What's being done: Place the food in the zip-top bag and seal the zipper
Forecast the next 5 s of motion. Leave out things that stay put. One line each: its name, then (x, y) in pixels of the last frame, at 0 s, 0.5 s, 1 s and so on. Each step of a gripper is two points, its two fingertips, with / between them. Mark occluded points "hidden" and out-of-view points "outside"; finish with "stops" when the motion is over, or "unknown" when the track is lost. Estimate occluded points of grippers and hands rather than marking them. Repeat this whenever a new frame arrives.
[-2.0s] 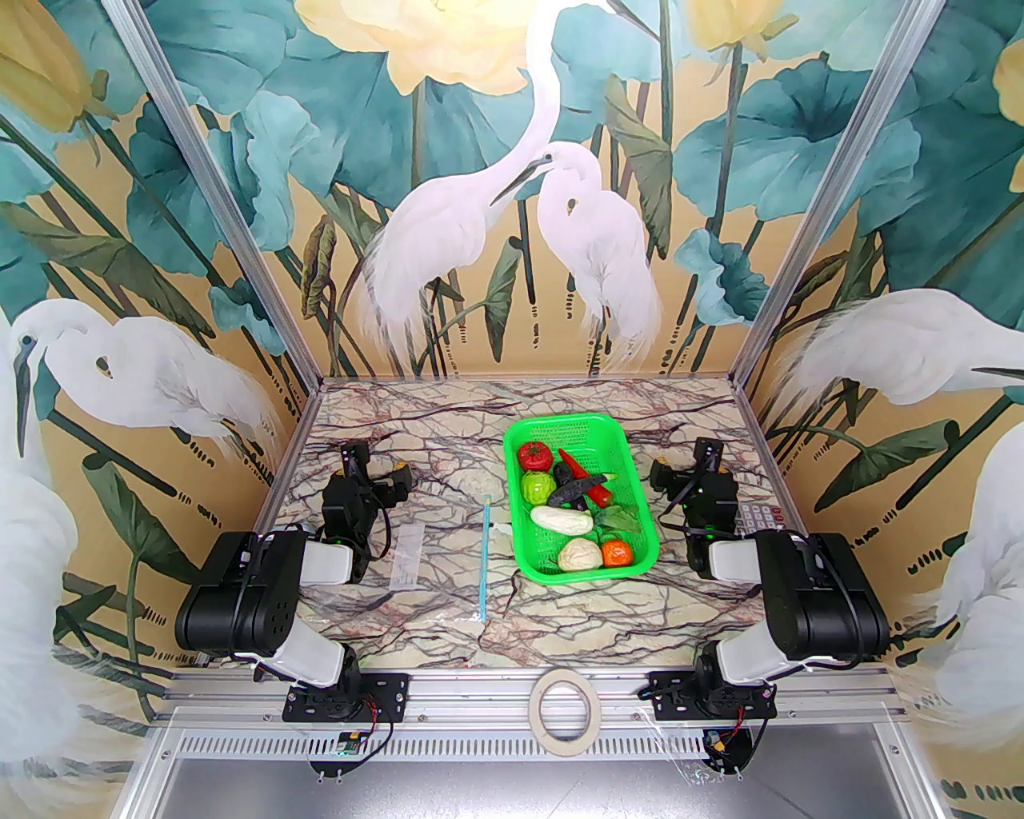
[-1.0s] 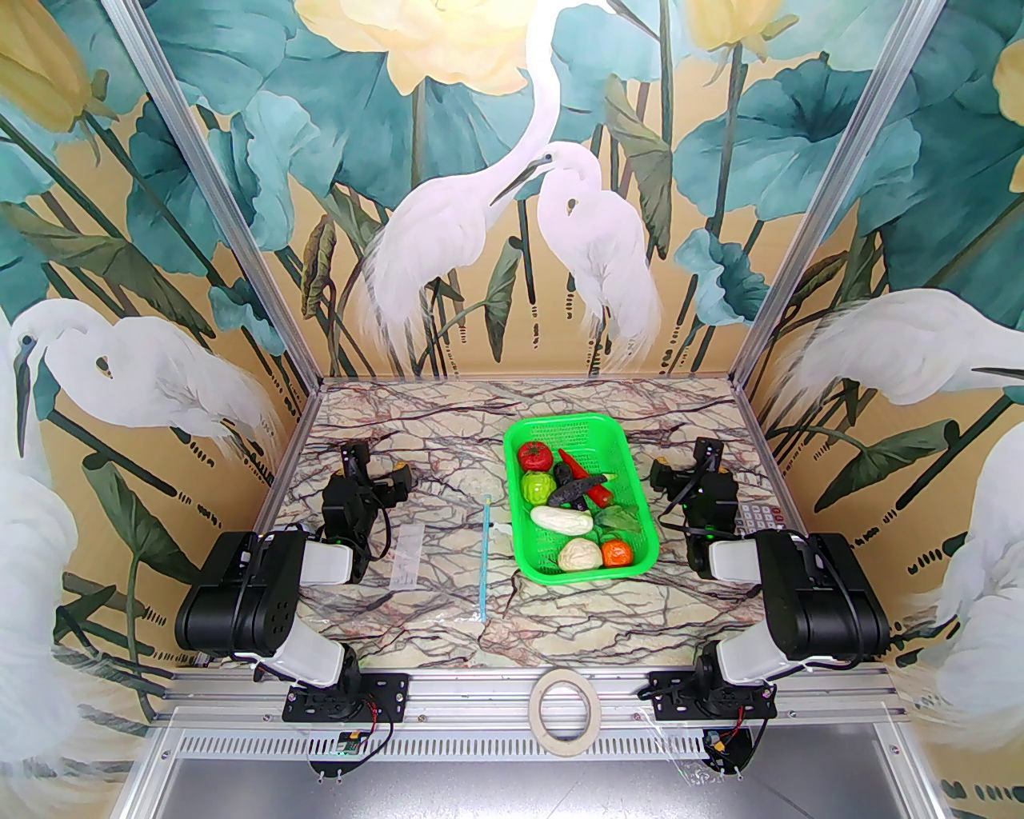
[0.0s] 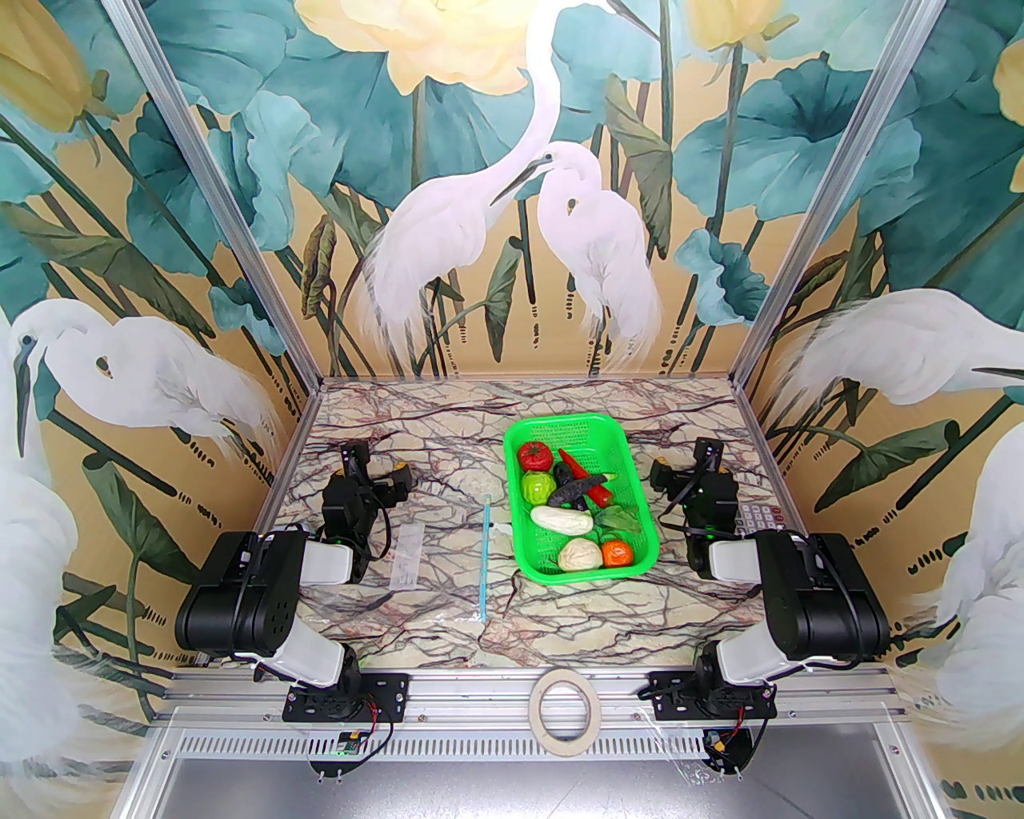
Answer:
left gripper: (410, 485)/(402, 464) (410, 485)/(402, 464) (410, 485)/(402, 464) (410, 485)/(402, 464) (410, 485)/(402, 464) (410, 485)/(402, 464) (410, 485)/(402, 464) (408, 484)/(400, 463) (401, 478)/(393, 457) (434, 512)/(433, 490) (477, 557)/(483, 533)
right gripper: (651, 483)/(658, 462) (651, 483)/(658, 462) (651, 483)/(658, 462) (651, 483)/(658, 462) (651, 483)/(658, 462) (651, 483)/(658, 462) (651, 483)/(658, 462) (652, 482)/(658, 461) (654, 476)/(660, 454) (638, 492)/(644, 469) (618, 514)/(622, 490)

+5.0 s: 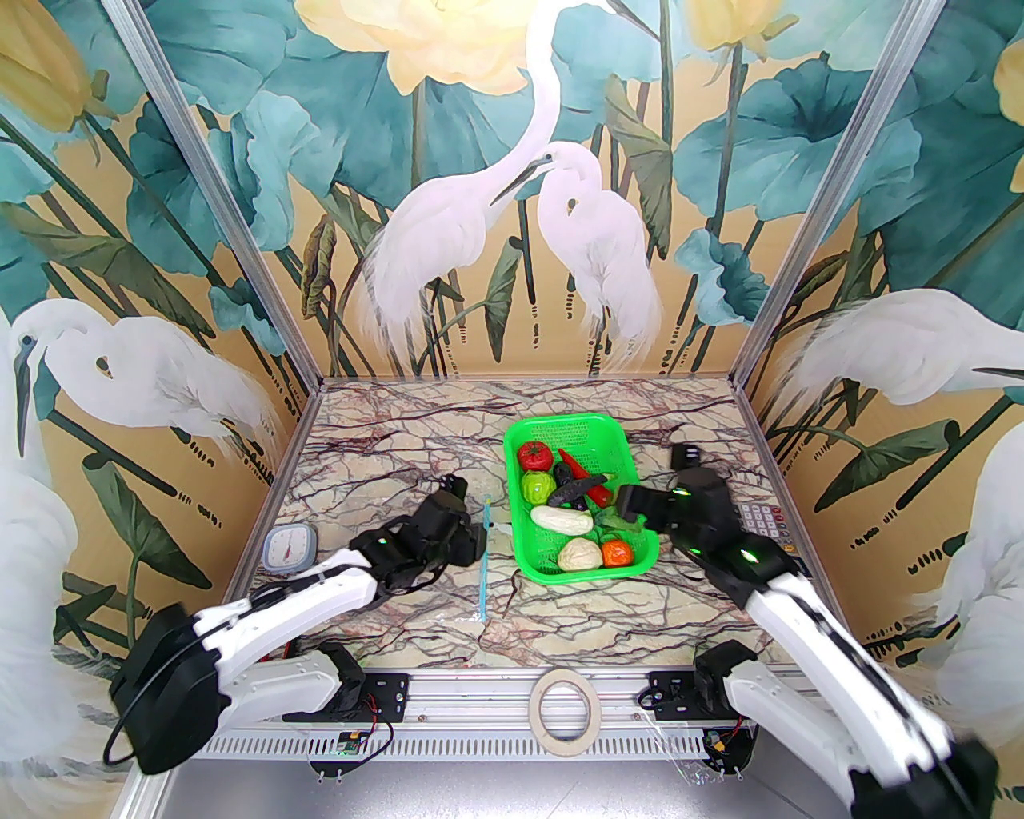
clear zip-top bag: (429, 558) (429, 558) (429, 558) (429, 558) (433, 554) (438, 550) (454, 533) (456, 531) (459, 521) (461, 511) (462, 503)
left gripper: (477, 557)/(483, 533) (481, 568)/(489, 546) (484, 571)/(492, 552) (486, 568)/(493, 553) (485, 558)/(489, 548) (484, 547)/(485, 542) (485, 528)/(485, 523) (486, 526)/(486, 521) (485, 521)/(485, 517) (471, 513)/(471, 509) (450, 505)/(451, 501)
right gripper: (618, 514)/(622, 490) (602, 517)/(605, 492) (595, 518)/(599, 492) (595, 517)/(600, 491) (592, 515)/(596, 490) (588, 514)/(593, 490) (533, 512)/(536, 488) (496, 510)/(499, 488) (491, 510)/(494, 490) (493, 502)/(496, 489) (502, 492)/(503, 485)

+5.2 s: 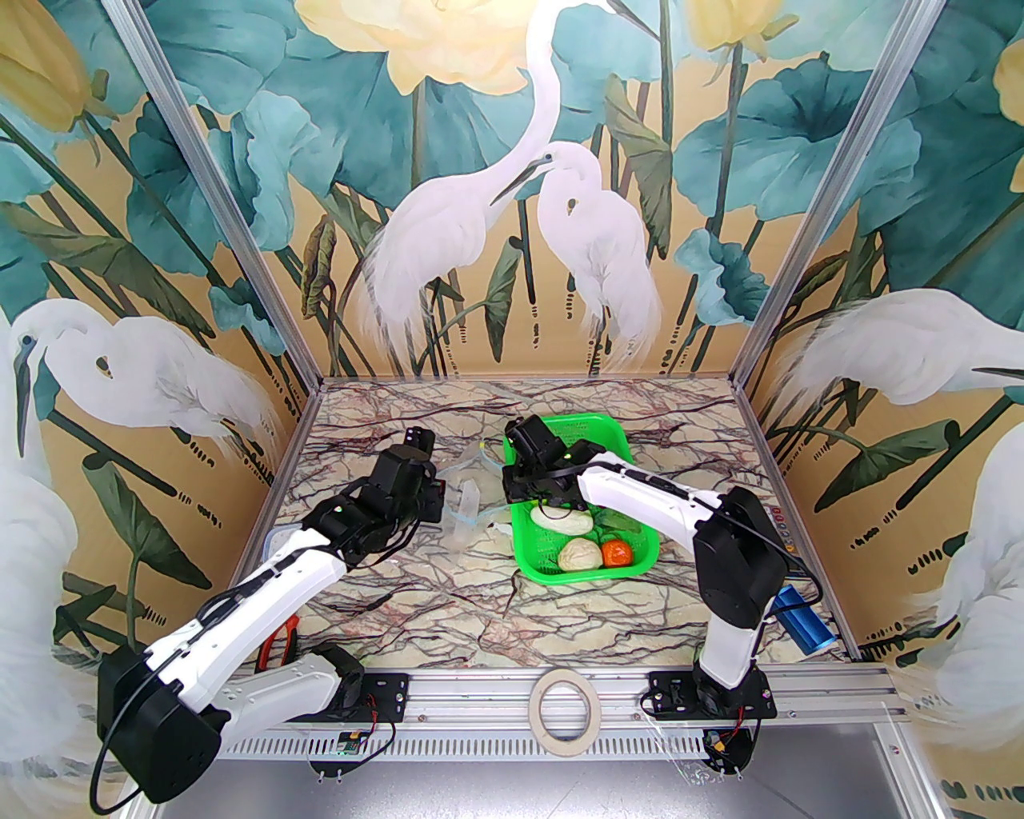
clear zip-top bag: (462, 499) (471, 477) (474, 470) (474, 469) (474, 469) (475, 469) (478, 469) (482, 465) (482, 464) (476, 465) (468, 466)
dark gray eggplant: (576, 490) (576, 490) (576, 490) (576, 490) (576, 490) (574, 481) (561, 463) (522, 436) (504, 433) (496, 450) (472, 476)
left gripper: (442, 502)/(443, 497) (466, 483)/(466, 478) (471, 478)/(471, 473) (474, 477)/(474, 472) (474, 477)/(474, 472) (476, 476)/(476, 471) (480, 472)/(480, 467) (485, 465)/(485, 461) (484, 463)/(484, 458) (479, 458)/(479, 453) (475, 451)/(475, 446)
right gripper: (506, 488)/(506, 483) (497, 480)/(498, 470) (516, 487)/(516, 464) (562, 501)/(555, 476) (572, 500)/(563, 481) (571, 493)/(562, 477) (559, 476)/(550, 462) (522, 453)/(513, 439) (501, 451)/(494, 437) (493, 464)/(487, 450) (487, 476)/(483, 457)

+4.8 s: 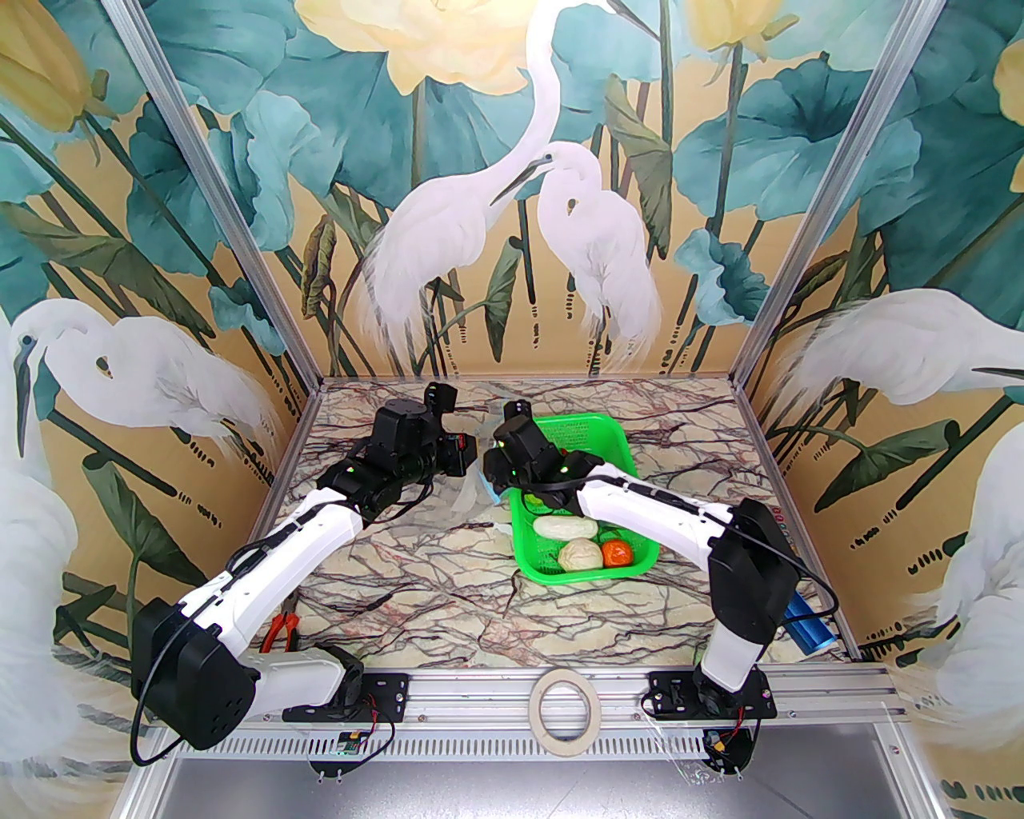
dark gray eggplant: (488, 466) (448, 491) stops
round green fruit: (538, 488) (538, 488) (538, 488) (538, 488) (538, 488) (536, 488) (534, 481) (536, 481) (536, 481) (538, 476) (542, 464)
right gripper: (491, 475)/(485, 461) (480, 478)/(480, 453) (525, 464)/(526, 433) (537, 496)/(538, 470) (528, 490)/(531, 464) (526, 490)/(533, 467) (530, 486)/(534, 466) (533, 475)/(538, 451) (529, 483)/(534, 459) (530, 481)/(535, 458) (536, 472)/(540, 447)

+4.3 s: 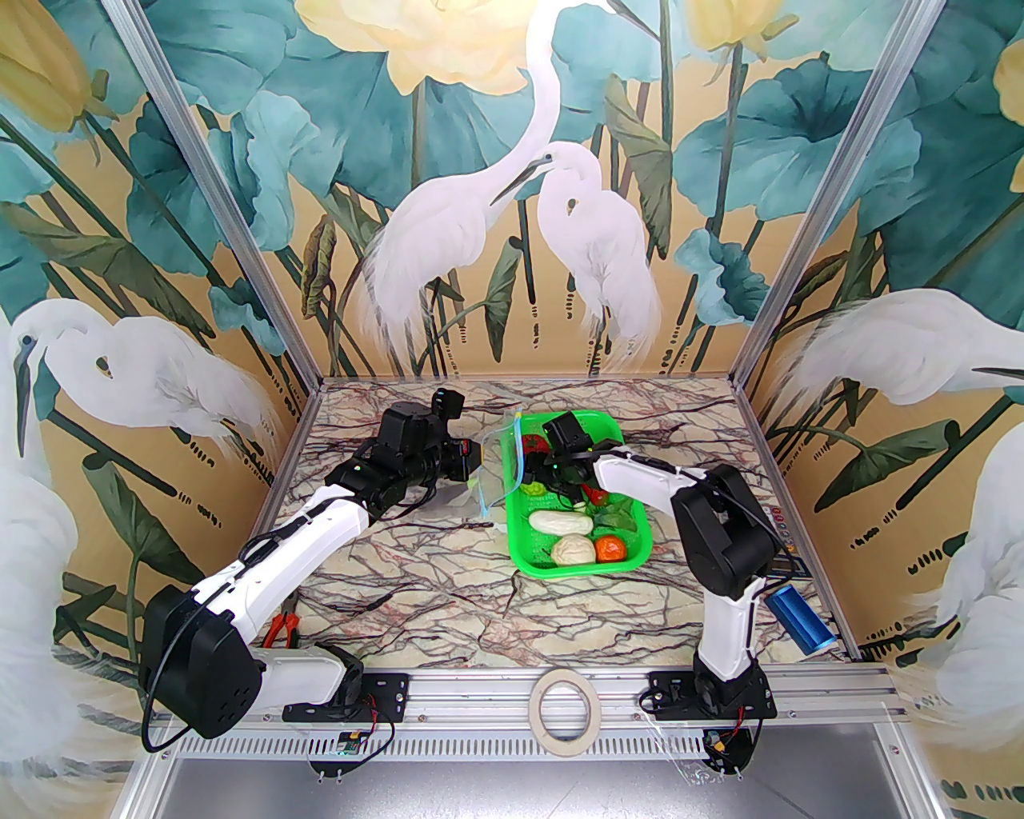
round green fruit: (536, 481) (541, 469) (545, 456) (548, 448) (542, 460) (537, 471) (534, 475) (534, 475) (534, 475) (538, 474) (547, 449)
right gripper: (528, 485)/(533, 462) (534, 476)/(538, 451) (539, 466)/(543, 441) (543, 461)/(547, 433) (540, 468)/(544, 441) (537, 475)/(542, 449) (531, 478)/(536, 453) (526, 480)/(531, 456) (527, 481)/(530, 458) (530, 480)/(533, 456) (535, 458)/(539, 432)

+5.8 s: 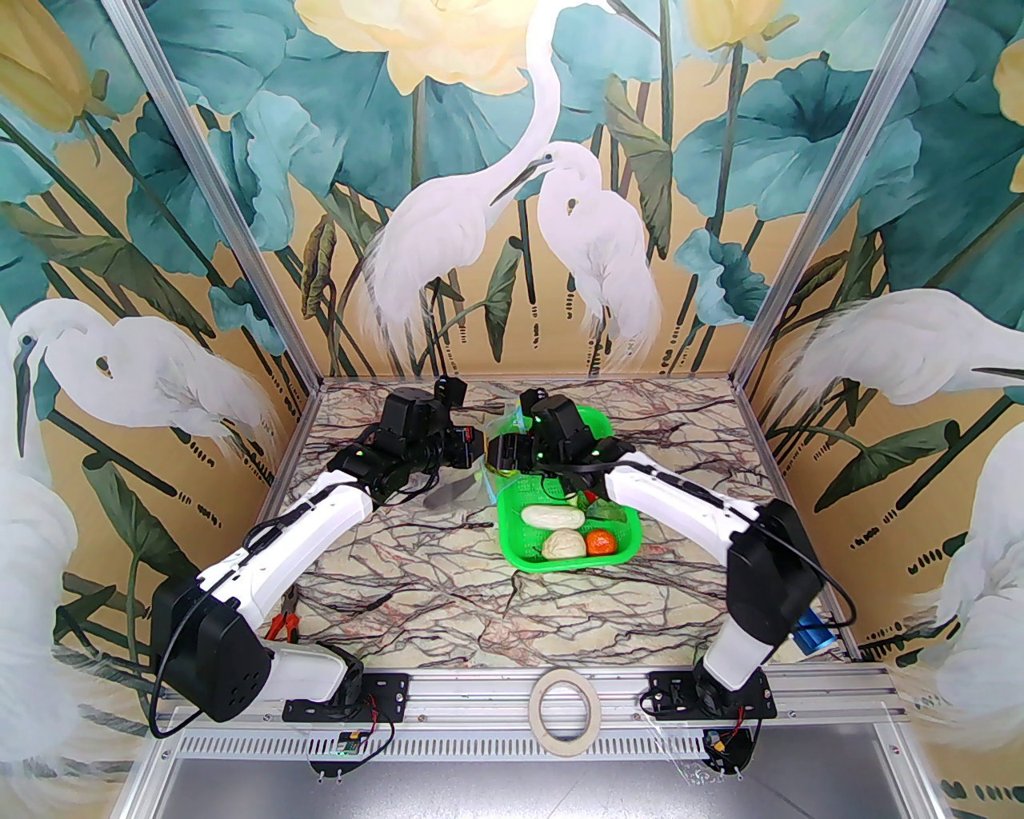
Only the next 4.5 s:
clear zip-top bag: (474, 462) (471, 461) (472, 461) (474, 462) (469, 457) (457, 445) (449, 438) (453, 450) (457, 463) (459, 470)
dark gray eggplant: (448, 491) (447, 488) (442, 485) (435, 481) (437, 476) (441, 463) (444, 455) (438, 468) (432, 480) (429, 488)
round green fruit: (502, 457) (501, 464) (479, 476) (453, 481) (454, 480) (456, 477) (456, 477) (450, 488) (444, 499) (440, 505)
left gripper: (483, 445)/(483, 440) (482, 442)/(482, 437) (483, 442)/(483, 437) (485, 442)/(485, 437) (473, 439)/(473, 435) (445, 434)/(445, 430) (425, 431)/(425, 426) (438, 435)/(438, 430) (451, 439)/(451, 434) (459, 442)/(459, 437)
right gripper: (490, 467)/(493, 438) (484, 470)/(487, 441) (494, 466)/(498, 435) (515, 464)/(518, 436) (508, 463)/(511, 443) (484, 441)/(485, 430) (469, 424)/(469, 418) (491, 425)/(493, 412) (514, 425)/(518, 405) (528, 425)/(533, 401)

